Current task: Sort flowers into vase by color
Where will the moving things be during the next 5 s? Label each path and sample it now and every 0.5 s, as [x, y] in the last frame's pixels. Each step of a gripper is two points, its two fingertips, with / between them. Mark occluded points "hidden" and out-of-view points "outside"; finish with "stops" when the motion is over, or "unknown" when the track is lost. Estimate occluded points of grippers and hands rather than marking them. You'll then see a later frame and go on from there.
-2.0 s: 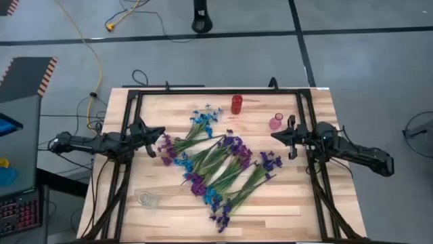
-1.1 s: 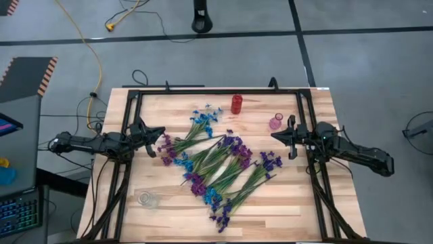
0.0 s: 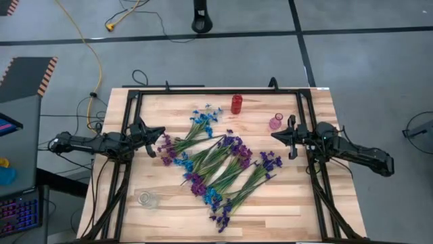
blue flower bunch: [201, 125] [201, 125] [201, 125] [201, 125] [201, 125] [201, 125] [201, 125] [202, 124] [203, 124] [205, 121] [207, 117]
robot's left gripper: [165, 129]/[166, 129] [165, 128]/[166, 129] [163, 123]/[166, 130] [164, 121]/[167, 130] [176, 118]/[183, 127] [185, 119]/[191, 127] [187, 126]/[192, 134] [189, 128]/[193, 134] [192, 130]/[192, 130] [192, 127]/[192, 127] [198, 121]/[198, 121]
robot's right gripper: [271, 135]/[271, 134] [271, 135]/[271, 134] [271, 136]/[271, 129] stops

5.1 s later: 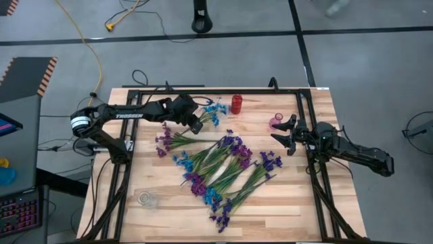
blue flower bunch: [207, 117] [214, 100] [226, 82] [237, 65] [252, 57] [255, 56] [256, 57] [256, 58] [258, 61] [261, 65] [260, 66]
robot's left gripper: [199, 119]/[199, 119] [200, 108]/[200, 108] [216, 93]/[216, 93] [225, 80]/[225, 80] [244, 72]/[244, 72] [245, 70]/[245, 70] [246, 71]/[246, 71] [247, 72]/[247, 72] [247, 74]/[247, 74] [249, 77]/[249, 77] [249, 79]/[249, 79]

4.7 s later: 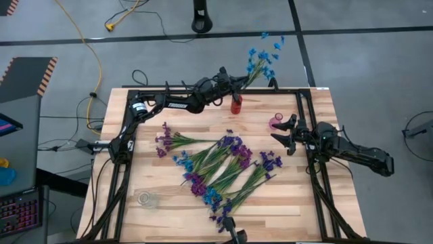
robot's left gripper: [249, 78]/[249, 78] [249, 79]/[249, 79] [248, 77]/[248, 79] [247, 77]/[249, 81] [244, 78]/[247, 85] stops

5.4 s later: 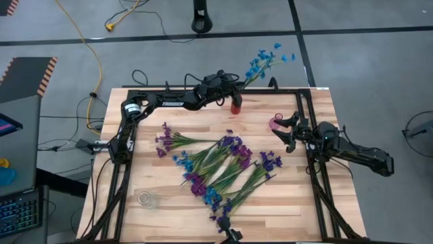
blue flower bunch: [260, 67] [260, 69] [260, 71] [252, 72] [246, 76] [245, 82] [246, 86] stops
robot's left gripper: [244, 83]/[244, 83] [244, 82]/[244, 82] [245, 85]/[245, 85] [237, 89]/[237, 89] [235, 93]/[235, 93] [235, 95]/[235, 95] [233, 94]/[237, 98] [232, 93]/[237, 99] [229, 94]/[233, 100] [213, 99]/[217, 107] [201, 117]/[203, 125]

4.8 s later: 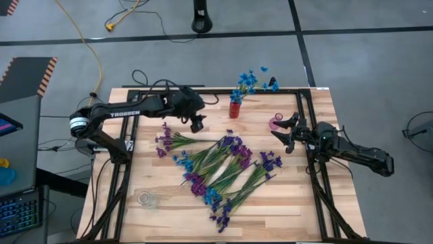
magenta flower bunch: [177, 140] [177, 140] [177, 140] [177, 139] [176, 138] [175, 134] [177, 123] [187, 116] [198, 119] [211, 127] [215, 130]
robot's left gripper: [203, 108]/[205, 116] [199, 126]/[200, 134] [192, 135]/[193, 142] [188, 138]/[188, 146] [187, 139]/[188, 142] [186, 133]/[186, 133] [190, 121]/[189, 121] [200, 118]/[200, 119] [211, 123]/[211, 123] [225, 139]/[225, 139] [226, 141]/[226, 141]
robot's right gripper: [271, 131]/[273, 122] [271, 131]/[273, 123] [271, 131]/[273, 123] [271, 131]/[273, 123] [271, 131]/[273, 123] [271, 131]/[273, 123] [269, 129]/[272, 121] [259, 126]/[262, 117] [249, 135]/[250, 127] [238, 143]/[238, 136] [228, 151]/[227, 143]

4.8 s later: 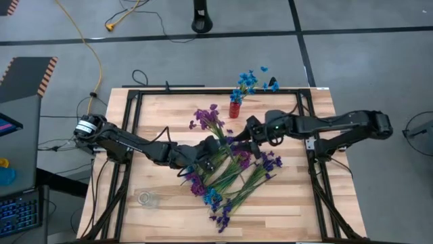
magenta flower bunch: [214, 130] [215, 130] [214, 130] [214, 130] [236, 115] [258, 104] [275, 95] [284, 86] [285, 86] [281, 89] [279, 91]
robot's left gripper: [226, 140]/[226, 141] [227, 140]/[227, 141] [227, 141]/[227, 141] [226, 138]/[225, 141] [216, 135]/[216, 140] [213, 139]/[213, 146] stops
robot's right gripper: [232, 148]/[232, 141] [225, 155]/[224, 148] [225, 153]/[225, 151] [225, 149]/[225, 149] [241, 132]/[241, 131] [264, 124]/[264, 123] [278, 110]/[278, 110] [282, 100]/[283, 100] [281, 99]/[281, 98] [279, 103]/[280, 102] [279, 104]/[280, 104]

